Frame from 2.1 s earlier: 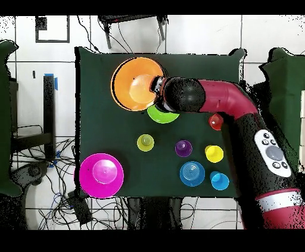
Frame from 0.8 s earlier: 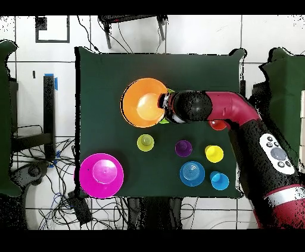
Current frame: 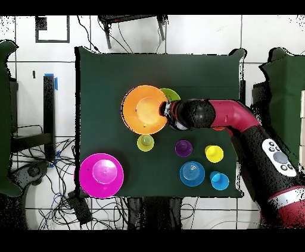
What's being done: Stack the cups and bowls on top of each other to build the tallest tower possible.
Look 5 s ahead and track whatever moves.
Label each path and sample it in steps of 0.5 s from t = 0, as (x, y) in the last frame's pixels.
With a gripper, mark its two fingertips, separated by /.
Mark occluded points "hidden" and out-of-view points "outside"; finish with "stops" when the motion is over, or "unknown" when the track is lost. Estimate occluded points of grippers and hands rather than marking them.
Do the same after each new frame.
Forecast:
orange bowl: (145, 110) (157, 102) (164, 101) (167, 99) (164, 99) (160, 102) (158, 102) (157, 102) (159, 102) (162, 102) (162, 101)
gripper: (168, 109)/(168, 109) (176, 108)/(176, 108) (185, 105)/(185, 105) (191, 98)/(191, 98) (186, 95)/(186, 95) (181, 95)/(181, 95) (179, 96)/(179, 96) (178, 95)/(178, 95) (176, 97)/(177, 97) (172, 93)/(181, 93) (171, 91)/(180, 91)

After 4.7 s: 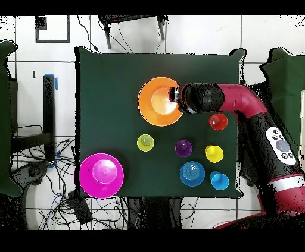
gripper: (172, 92)/(181, 92) (171, 90)/(181, 90) (178, 88)/(187, 88) (188, 79)/(199, 80) (189, 72)/(200, 72) (180, 69)/(191, 70) (169, 75)/(180, 75) (183, 84)/(194, 86) (193, 88)/(203, 90) (196, 89)/(206, 90) (198, 88)/(209, 90)

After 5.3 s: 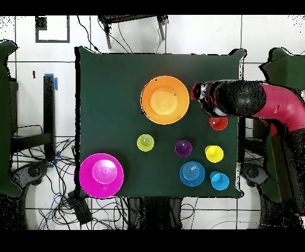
gripper: (197, 90)/(207, 91) (197, 92)/(207, 94) (196, 93)/(206, 94) (196, 93)/(206, 94) (198, 93)/(208, 95) (199, 96)/(208, 98) (201, 97)/(211, 99) (201, 99)/(209, 101) (200, 99)/(208, 102) (200, 100)/(209, 102) (203, 102)/(212, 104)

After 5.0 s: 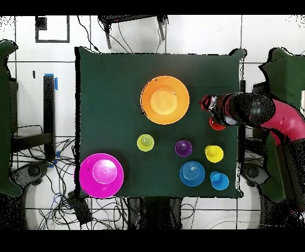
gripper: (203, 101)/(212, 104) (206, 105)/(214, 107) (204, 106)/(212, 109) (202, 106)/(210, 109) (201, 106)/(209, 109) (201, 107)/(209, 109) (202, 107)/(210, 109) (211, 105)/(218, 108) (223, 99)/(231, 102) (227, 95)/(236, 98) (222, 90)/(231, 92)

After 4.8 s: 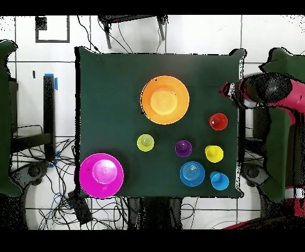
gripper: (224, 91)/(233, 93) (217, 88)/(226, 90) (214, 89)/(223, 90) (210, 100)/(219, 101) (205, 106)/(214, 107) (201, 108)/(210, 108) (203, 112)/(212, 113) (208, 115)/(217, 116) (209, 114)/(218, 115) (210, 112)/(219, 113) (209, 117)/(218, 118)

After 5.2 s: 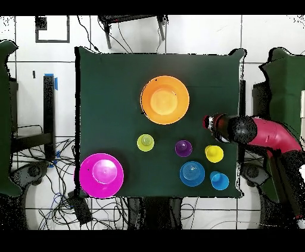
red cup: (218, 122) (216, 123) (214, 123) (214, 122) (214, 122) (215, 122) (218, 120) (221, 119) (223, 119) (223, 119) (225, 119)
gripper: (207, 119)/(216, 120) (200, 123)/(209, 123) (198, 125)/(207, 125) (200, 126)/(209, 127) (200, 126)/(209, 127) (203, 125)/(211, 126) (210, 122)/(219, 123) (212, 118)/(221, 119) (215, 116)/(215, 116) stops

